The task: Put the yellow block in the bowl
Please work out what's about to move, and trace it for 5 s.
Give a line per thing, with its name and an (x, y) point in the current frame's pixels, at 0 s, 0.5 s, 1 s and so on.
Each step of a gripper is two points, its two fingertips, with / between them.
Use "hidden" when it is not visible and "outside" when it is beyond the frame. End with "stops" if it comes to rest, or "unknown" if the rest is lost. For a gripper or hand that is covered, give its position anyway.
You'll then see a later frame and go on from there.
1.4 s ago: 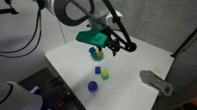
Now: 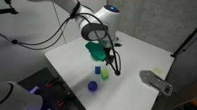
yellow block: (105, 73) (105, 73) (105, 73) (104, 72) (104, 71) (104, 69) (101, 56) (101, 52) (100, 52) stops
gripper: (106, 65)/(98, 57) (106, 73)/(100, 65) (107, 74)/(102, 67) (106, 76)/(101, 69) (105, 76)/(102, 72) (104, 69)/(101, 65) (103, 58)/(99, 55) (103, 53)/(99, 51) (102, 54)/(98, 52) (101, 54)/(97, 52) (103, 53)/(96, 51)

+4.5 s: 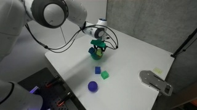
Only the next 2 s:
gripper: (101, 54)/(97, 52) (103, 53)/(96, 51) (105, 49)/(98, 47) (110, 48)/(101, 45) (109, 48)/(99, 45)

